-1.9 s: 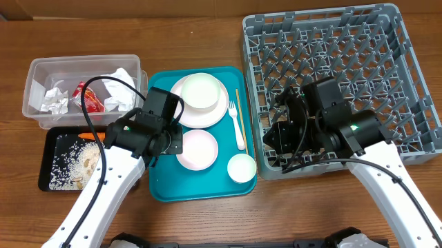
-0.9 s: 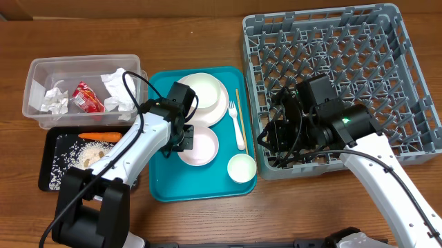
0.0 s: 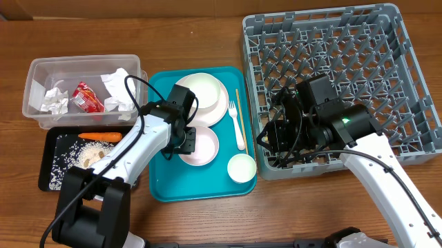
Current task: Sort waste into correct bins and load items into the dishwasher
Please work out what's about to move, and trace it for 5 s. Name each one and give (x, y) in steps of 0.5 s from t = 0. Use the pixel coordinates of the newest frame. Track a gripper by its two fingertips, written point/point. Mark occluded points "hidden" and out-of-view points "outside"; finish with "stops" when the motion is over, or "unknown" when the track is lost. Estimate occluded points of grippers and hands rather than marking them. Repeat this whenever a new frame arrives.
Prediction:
pink bowl: (198, 145) (198, 145) (200, 145) (201, 147) (202, 143) (205, 135) (211, 136) (217, 137) (221, 137) (223, 135) (223, 130)
robot's left gripper: (175, 148)/(186, 148) (176, 146)/(186, 147) (178, 148)/(184, 148) (181, 148)/(181, 148) (178, 141)/(179, 141) (188, 137)/(188, 137) (199, 136)/(199, 136) (199, 136)/(200, 136) (198, 136)/(199, 136) (200, 136)/(200, 136) (196, 117)/(212, 120)
robot's right gripper: (257, 142)/(268, 141) (258, 142)/(270, 140) (258, 140)/(271, 138) (257, 140)/(272, 138) (255, 137)/(272, 134) (243, 142)/(259, 136) (233, 148)/(249, 140) (230, 141)/(241, 136) (236, 136)/(240, 134) (240, 131)/(240, 131) (240, 123)/(240, 123)

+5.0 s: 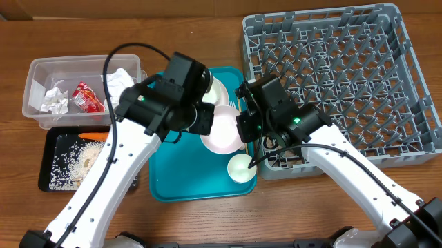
pink bowl: (223, 130) (236, 94) (263, 53) (313, 21) (310, 21) (313, 24) (315, 27) (315, 28) (312, 27) (309, 27) (305, 32)
robot's left gripper: (196, 117)/(212, 120) (177, 102)/(216, 109) stops
robot's right gripper: (240, 123)/(240, 123) (261, 88)/(261, 88) (296, 50)/(297, 50) (345, 20)/(345, 20) (333, 21)/(333, 21) (328, 27)/(328, 27) (338, 28)/(338, 28) (337, 29)/(337, 29) (336, 26)/(336, 26) (330, 27)/(330, 27) (320, 33)/(322, 32)

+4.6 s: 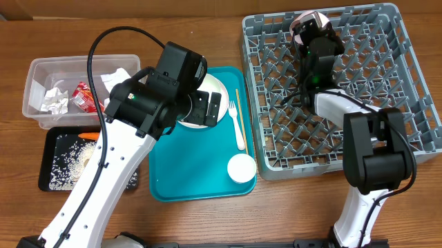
pink bowl: (309, 27) (305, 33) (301, 39) (298, 44) (296, 48) (295, 51) stops
robot's right gripper: (330, 28)/(330, 27) (317, 35)/(321, 33) (309, 44)/(331, 36) (284, 58)/(303, 45) (296, 48)/(324, 37) (319, 50)/(319, 49) (310, 38)/(310, 38) (313, 18)/(313, 18) (303, 25)/(303, 25) (303, 41)/(303, 41) (305, 39)/(305, 39)

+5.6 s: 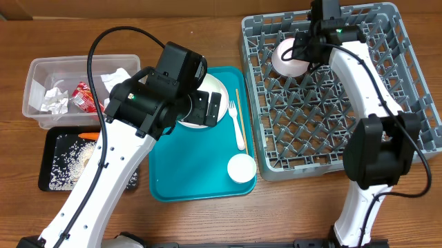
white bowl: (201, 91) (201, 91) (201, 91) (201, 91) (201, 91) (201, 91) (203, 90) (205, 86) (204, 76) (247, 90) (254, 90)
robot's left gripper: (175, 101)/(214, 107) (175, 101)/(214, 107) (175, 101)/(214, 107) (178, 84)/(217, 89) (178, 81)/(201, 79) (172, 93)/(191, 88) (180, 96)/(195, 93) (186, 94)/(186, 94) (183, 78)/(183, 78) (224, 86)/(224, 86) (232, 87)/(232, 87)
robot's right gripper: (306, 53)/(306, 53) (300, 59)/(314, 61) (288, 76)/(309, 80) (287, 82)/(309, 87) (289, 85)/(312, 90) (290, 85)/(313, 90) (290, 85)/(313, 89) (289, 84)/(314, 90) (286, 84)/(315, 90) (277, 85)/(303, 91) (269, 90)/(291, 94)

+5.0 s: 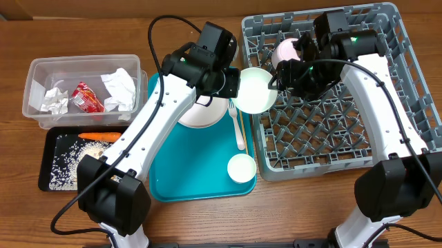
white bowl: (254, 90) (262, 94) (261, 87) (263, 84) (265, 81) (267, 78) hidden hidden hidden hidden hidden
robot's left gripper: (232, 87)/(232, 87) (239, 89)/(239, 89) (240, 82)/(240, 82) (239, 85)/(239, 85) (239, 84)/(239, 84) (224, 76)/(251, 80) (195, 81)/(229, 83) stops
robot's right gripper: (269, 90)/(291, 94) (268, 91)/(282, 93) (268, 93)/(282, 95) (270, 91)/(279, 92) (278, 94)/(279, 94) (284, 80)/(284, 80) (336, 32)/(336, 32) (406, 16)/(406, 16) (397, 33)/(397, 33) (392, 43)/(392, 43) (393, 50)/(393, 50)

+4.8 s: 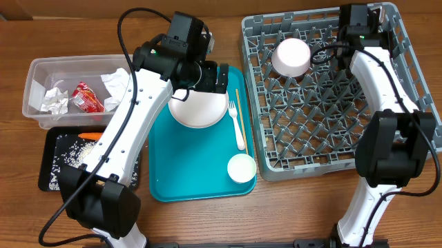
white bowl: hidden (383, 45) (372, 50) (371, 61) (371, 69) (371, 74) (372, 79) (367, 80) (352, 81) (344, 84) (340, 87)
robot's right gripper: (392, 51)/(392, 51) (398, 45)/(398, 45) (387, 47)/(387, 47) (386, 56)/(386, 56) (385, 66)/(385, 66) (385, 69)/(385, 69) (385, 74)/(385, 74) (378, 74)/(378, 74) (353, 78)/(360, 73) (330, 86)/(354, 74) (326, 70)/(355, 68)

